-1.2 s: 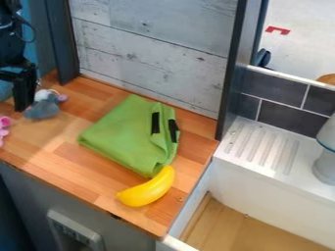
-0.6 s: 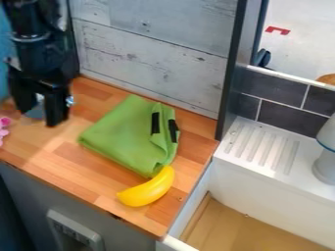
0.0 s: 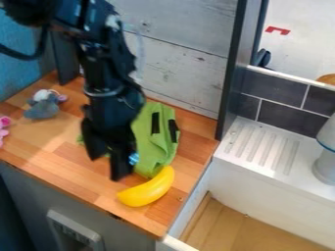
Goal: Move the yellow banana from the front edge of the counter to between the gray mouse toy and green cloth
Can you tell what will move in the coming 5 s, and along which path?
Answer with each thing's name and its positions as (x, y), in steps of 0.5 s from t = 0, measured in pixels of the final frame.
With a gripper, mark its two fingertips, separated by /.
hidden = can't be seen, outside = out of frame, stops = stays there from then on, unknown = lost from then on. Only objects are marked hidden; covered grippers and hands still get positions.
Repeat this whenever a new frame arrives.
yellow banana: (149, 190) (149, 190) (150, 191) (140, 165) (123, 123) (107, 90) (94, 91) (81, 92) (84, 92) (86, 97) (85, 97)
black robot gripper: (95, 159)/(116, 180) (108, 171)/(129, 195) (121, 182)/(141, 210) (117, 164)/(137, 189) (102, 127)/(121, 146) (89, 97)/(106, 111) (79, 99)/(96, 108) (69, 101)/(86, 106) (74, 102)/(91, 106) (75, 108)/(94, 111) (69, 110)/(94, 113)

